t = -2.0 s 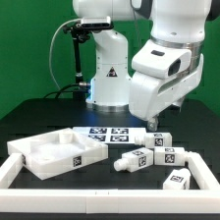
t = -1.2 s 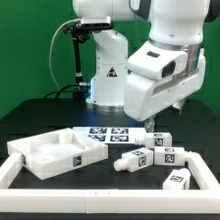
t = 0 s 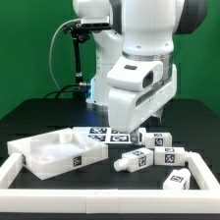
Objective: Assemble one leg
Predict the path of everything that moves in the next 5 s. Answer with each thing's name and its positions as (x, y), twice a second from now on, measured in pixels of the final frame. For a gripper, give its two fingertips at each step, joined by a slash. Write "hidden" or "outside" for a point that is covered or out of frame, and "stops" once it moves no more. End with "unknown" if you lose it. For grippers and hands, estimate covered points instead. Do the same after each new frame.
white table leg: (134, 160) (134, 160) (134, 160) (134, 160) (134, 160) (134, 160) (134, 160) (132, 156) (128, 147) (123, 137) (118, 131)
gripper: (137, 141)/(153, 127) (129, 149)/(147, 135) (131, 149)/(149, 135) (131, 145)/(162, 138) (130, 143)/(162, 141) (130, 147)/(155, 154) (127, 154)/(149, 162) (131, 158)/(146, 164) (126, 156)/(136, 159) (121, 130)/(130, 133) (121, 131)/(130, 134)

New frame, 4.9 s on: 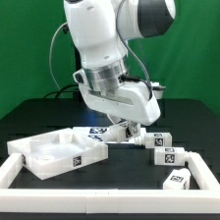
white table leg: (120, 132) (111, 127) (112, 128) (110, 134) (109, 137) stops
gripper: (122, 131)/(130, 134) (115, 125)/(121, 128) (114, 127)/(121, 130) (112, 132)/(117, 137) (112, 136)/(117, 141) (115, 122)/(126, 132) (128, 119)/(140, 130) (139, 120)/(150, 133) (155, 123)/(165, 137) (160, 140)/(171, 155) (166, 146)/(178, 162)

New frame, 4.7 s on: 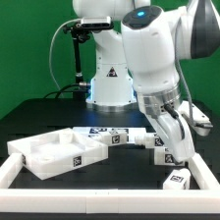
white table leg: (172, 156) (175, 152) (177, 148) (187, 142) (190, 142) (192, 141) (194, 141) stops
gripper: (164, 144)/(175, 160) (167, 147)/(177, 160) (169, 148)/(174, 154) (184, 134)/(191, 140) (186, 136)/(195, 141) (187, 136)/(197, 140) (190, 136)/(201, 140) (184, 132)/(208, 140) (179, 119)/(208, 124) (176, 128)/(206, 133) (180, 137)/(214, 141)

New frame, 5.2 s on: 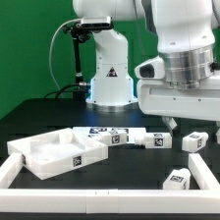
white table leg: (177, 182) (177, 182) (177, 182) (176, 182) (159, 167) (155, 144) (141, 127) (140, 116) (141, 117) (141, 118) (151, 128)
gripper: (179, 138)/(214, 142) (159, 164)/(195, 170) (155, 184)/(191, 190) (157, 187)/(187, 193) (157, 177)/(171, 179) (149, 149)/(162, 150) (144, 141)/(156, 142) (135, 119)/(145, 121) (136, 118)/(146, 119) (137, 122)/(145, 124) (145, 131)/(154, 133)

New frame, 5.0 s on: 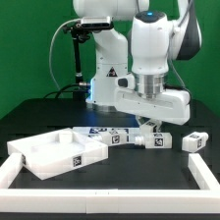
white table leg: (151, 128) (155, 131) stops
gripper: (145, 131)/(154, 133) (150, 134)/(159, 136) (149, 134)/(158, 136) (140, 127)/(162, 131) (125, 106)/(149, 107) (118, 106)/(144, 106) (97, 106)/(122, 107) (68, 112)/(91, 114) (61, 114)/(82, 117) (35, 125)/(52, 130) (31, 131)/(47, 138)

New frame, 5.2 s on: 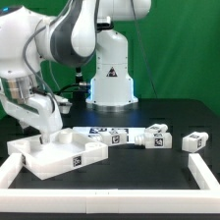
white square tabletop: (58, 152) (58, 152) (58, 153) (63, 156) (75, 153) (94, 160) (104, 165) (139, 171) (155, 175) (157, 176) (157, 176)
gripper: (28, 135)/(42, 143) (31, 140)/(40, 145) (34, 142)/(36, 143) (44, 142)/(45, 143) (57, 136)/(58, 137) (87, 142)/(87, 143) (90, 143)/(90, 144) (117, 151)/(117, 152) (145, 159)/(145, 160) (144, 156)/(146, 163) (162, 132)/(177, 145)

